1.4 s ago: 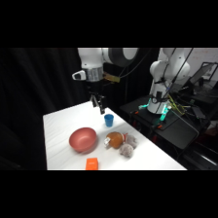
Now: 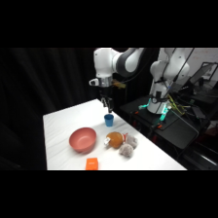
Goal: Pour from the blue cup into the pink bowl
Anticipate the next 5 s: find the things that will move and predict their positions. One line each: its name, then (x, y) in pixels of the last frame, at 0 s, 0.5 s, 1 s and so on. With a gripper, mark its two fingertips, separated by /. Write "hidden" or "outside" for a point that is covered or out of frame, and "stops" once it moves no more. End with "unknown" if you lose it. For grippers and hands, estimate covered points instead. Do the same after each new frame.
blue cup: (109, 120) (109, 120) (109, 120) (108, 121) (106, 119) (103, 116) (100, 112) (101, 119) (98, 124) (101, 122) (102, 116)
gripper: (105, 107)/(110, 112) (107, 113)/(112, 119) (110, 118)/(114, 124) (109, 121)/(110, 124) (107, 121)/(107, 121) (103, 114)/(103, 114) (101, 111)/(102, 111) (102, 114)/(103, 114) (95, 118)/(96, 118) (96, 117)/(96, 116) (97, 111)/(97, 111)

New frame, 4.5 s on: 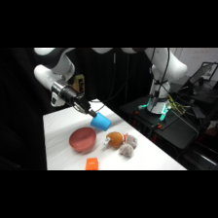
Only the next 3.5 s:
blue cup: (101, 122) (101, 116) (88, 111) (88, 115) (88, 119) (95, 121) (101, 122) (103, 123)
gripper: (96, 116)/(97, 116) (96, 111)/(96, 110) (85, 106)/(85, 106) (79, 107)/(79, 107) (81, 115)/(81, 116) (96, 120)/(96, 121) (100, 117)/(101, 120) (99, 111)/(100, 117)

